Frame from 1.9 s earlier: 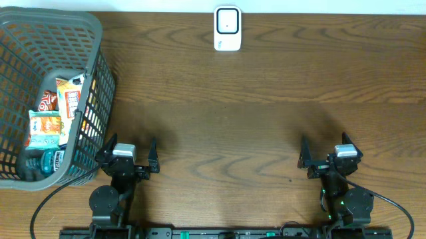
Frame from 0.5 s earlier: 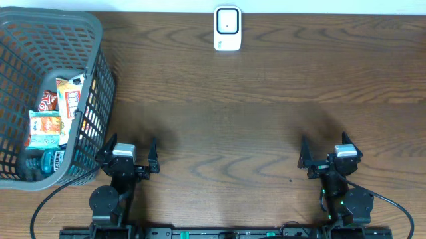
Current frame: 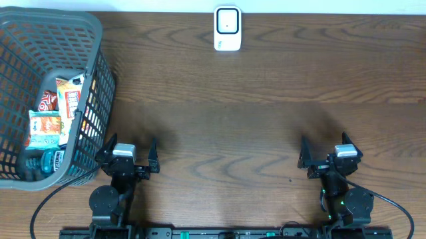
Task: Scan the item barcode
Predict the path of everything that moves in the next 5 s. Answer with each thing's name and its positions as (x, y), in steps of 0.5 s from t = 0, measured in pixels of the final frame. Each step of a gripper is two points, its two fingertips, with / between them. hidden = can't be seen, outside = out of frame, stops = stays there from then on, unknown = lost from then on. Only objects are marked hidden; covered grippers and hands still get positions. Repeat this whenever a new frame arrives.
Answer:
robot's left gripper: (118, 134)/(153, 138) (117, 134)/(153, 138) (118, 134)/(153, 138) (116, 134)/(152, 137) (128, 132)/(163, 141) (125, 122)/(162, 134) (127, 130)/(164, 139) (125, 112)/(163, 120) (50, 95)/(85, 66) (15, 125)/(26, 87) (27, 136)/(34, 106)

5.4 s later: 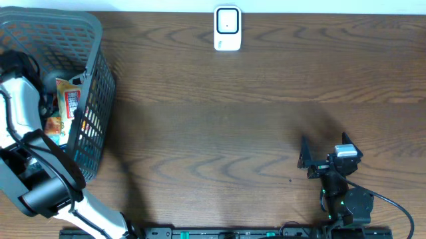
small orange tissue pack: (45, 124) (47, 126) (38, 115) (43, 80) (144, 87) (219, 103) (224, 113) (227, 121) stops
robot's left gripper: (31, 140)/(38, 112) (39, 140)/(43, 122) (34, 133)/(37, 121) (20, 82)/(22, 66) (161, 72)/(172, 64) (216, 108)/(228, 104) (207, 119)/(236, 114) (122, 62)/(167, 52) (10, 132)/(30, 92) (39, 164)/(52, 131) (56, 171)/(67, 141)

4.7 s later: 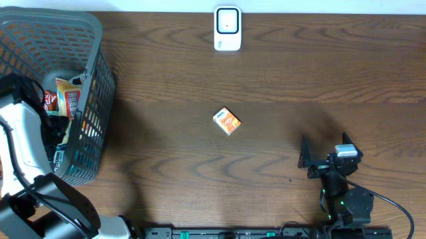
blue Listerine mouthwash bottle: (52, 161) hidden hidden hidden hidden hidden hidden (48, 117) (51, 95) (96, 75) (166, 91)
light teal wipes packet: (44, 130) hidden hidden hidden hidden (46, 126) (47, 127) hidden (54, 130) stops
robot's left gripper: (48, 170)/(59, 138) (58, 172)/(69, 142) (62, 174)/(72, 144) (66, 171)/(74, 148) (68, 170)/(74, 151) (67, 157)/(72, 136) (60, 144)/(64, 121) (58, 124)/(60, 101) (59, 105)/(60, 84) (109, 77)/(112, 61) (170, 103)/(186, 91)

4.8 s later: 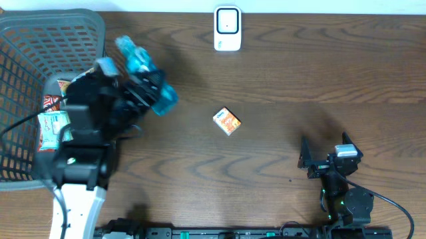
small orange tissue pack: (227, 121) (227, 121) (234, 123) (240, 124) (247, 126) stops
blue Listerine mouthwash bottle: (147, 76) (194, 113) (206, 117) (218, 122) (230, 126) (224, 129) stops
robot's left gripper: (149, 85)/(160, 72) (187, 116)/(204, 106) (210, 119)/(227, 112) (233, 125)/(251, 122) (223, 130)/(252, 125) (223, 105)/(255, 104) (206, 92)/(241, 104) (165, 66)/(211, 79) (26, 98)/(63, 58) (17, 110)/(38, 73) (45, 121)/(61, 89)

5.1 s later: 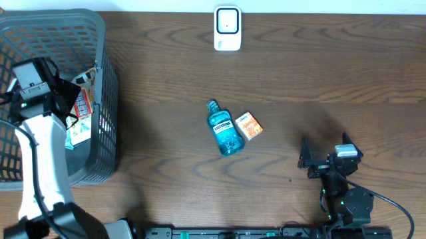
robot's left gripper: (48, 123)/(64, 91) (57, 129)/(72, 99) (55, 136)/(69, 106) (63, 142)/(77, 114) (58, 147)/(70, 119) (58, 148)/(70, 119) (64, 137)/(64, 135) (65, 137)/(66, 135) (57, 111)/(57, 110) (60, 92)/(61, 91) (67, 77)/(68, 76)

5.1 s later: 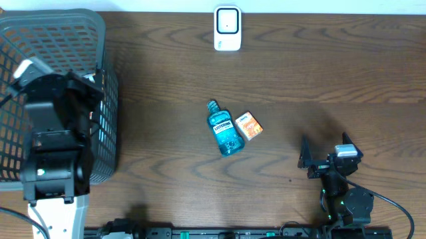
yellow and white snack bag: (82, 107) hidden (82, 107) (82, 107) (82, 107) (82, 107) (81, 106) (78, 100) (65, 85) (35, 58) (131, 61)
robot's left gripper: (79, 75)/(80, 74) (95, 69)/(100, 65) (53, 93)/(81, 61) (45, 101)/(73, 67) (19, 114)/(41, 77) (45, 128)/(62, 97) (62, 129)/(84, 106) (75, 109)/(76, 108) (53, 95)/(54, 93) (31, 73)/(32, 71) (122, 74)/(124, 73)

